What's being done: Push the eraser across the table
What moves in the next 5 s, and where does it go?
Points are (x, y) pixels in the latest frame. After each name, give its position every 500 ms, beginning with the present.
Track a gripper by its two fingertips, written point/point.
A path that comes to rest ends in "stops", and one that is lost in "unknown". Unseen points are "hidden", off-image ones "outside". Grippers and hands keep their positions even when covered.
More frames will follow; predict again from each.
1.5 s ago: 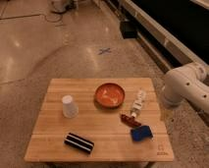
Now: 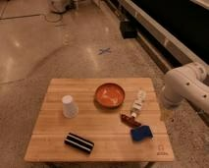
robot's right gripper: (161, 119)/(156, 100) (161, 119)/(156, 100) (159, 122)/(154, 102) (151, 134)/(145, 113) (138, 146)/(131, 124) (125, 155)/(118, 133) (112, 160)/(104, 139) (102, 155)/(99, 147) (96, 154)/(95, 152) (91, 152)/(90, 151) (91, 152)/(90, 151)

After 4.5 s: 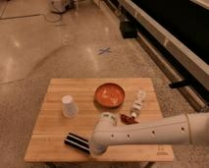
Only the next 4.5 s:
black eraser with white stripes: (79, 143) (79, 143) (79, 143) (77, 142) (72, 139) (66, 135) (60, 131) (55, 128) (50, 123) (47, 121)
robot's right gripper: (91, 152)/(90, 151) (91, 152)/(90, 151) (93, 149)/(92, 148) (88, 150)/(87, 149) (82, 148)/(81, 146) (76, 144)/(75, 143) (69, 141)/(68, 140) (62, 137)/(62, 136) (58, 131)/(57, 130) (54, 126)/(53, 125)

